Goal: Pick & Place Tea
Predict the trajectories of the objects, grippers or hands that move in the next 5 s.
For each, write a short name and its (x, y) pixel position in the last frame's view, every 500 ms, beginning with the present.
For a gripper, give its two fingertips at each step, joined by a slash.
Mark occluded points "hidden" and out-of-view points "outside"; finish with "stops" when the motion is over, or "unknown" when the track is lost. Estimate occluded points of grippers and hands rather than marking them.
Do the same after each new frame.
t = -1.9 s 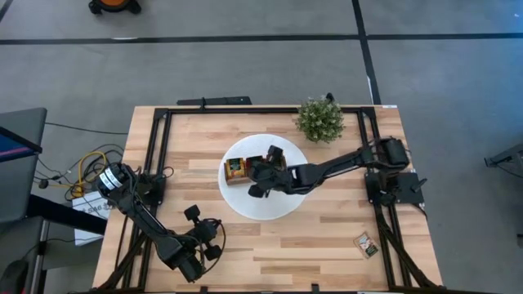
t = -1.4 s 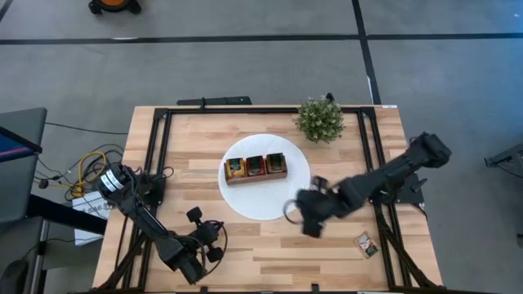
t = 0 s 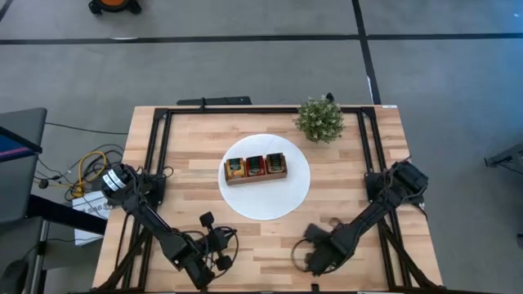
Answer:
tea bag packet: (337, 229) (293, 256) (293, 256) (293, 253) (293, 244) (279, 199) (273, 172) (270, 167) (269, 167) (254, 167) (243, 167)
robot's left gripper: (237, 230)/(237, 230) (260, 249)/(260, 249) (280, 262)/(280, 262) (283, 254)/(283, 254) (272, 250)/(272, 250) (240, 235)/(240, 235) (235, 245)/(235, 245) stops
robot's right gripper: (325, 243)/(325, 243) (300, 254)/(301, 252) (303, 260)/(309, 253) (295, 255)/(299, 251) (299, 246)/(299, 246) (286, 196)/(286, 196) (280, 168)/(280, 168) (279, 170)/(279, 170) (279, 173)/(277, 168) (273, 174)/(272, 169) (271, 165)/(271, 164)

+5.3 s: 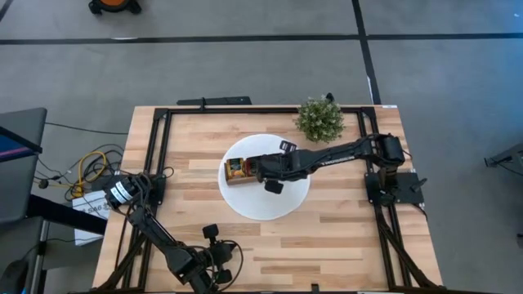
robot's left gripper: (236, 245)/(236, 245) (236, 245)/(236, 245) (236, 245)/(236, 245) (224, 228)/(224, 228) (241, 214)/(241, 214) (228, 188)/(228, 188) (205, 172)/(205, 172) stops
robot's right gripper: (274, 163)/(274, 163) (272, 158)/(272, 158) (273, 154)/(273, 154) (299, 177)/(299, 177) (316, 210)/(316, 210) (318, 184)/(318, 184) (328, 190)/(328, 190) (333, 196)/(333, 196) (327, 175)/(327, 175) (324, 178)/(324, 178) (326, 168)/(326, 168)

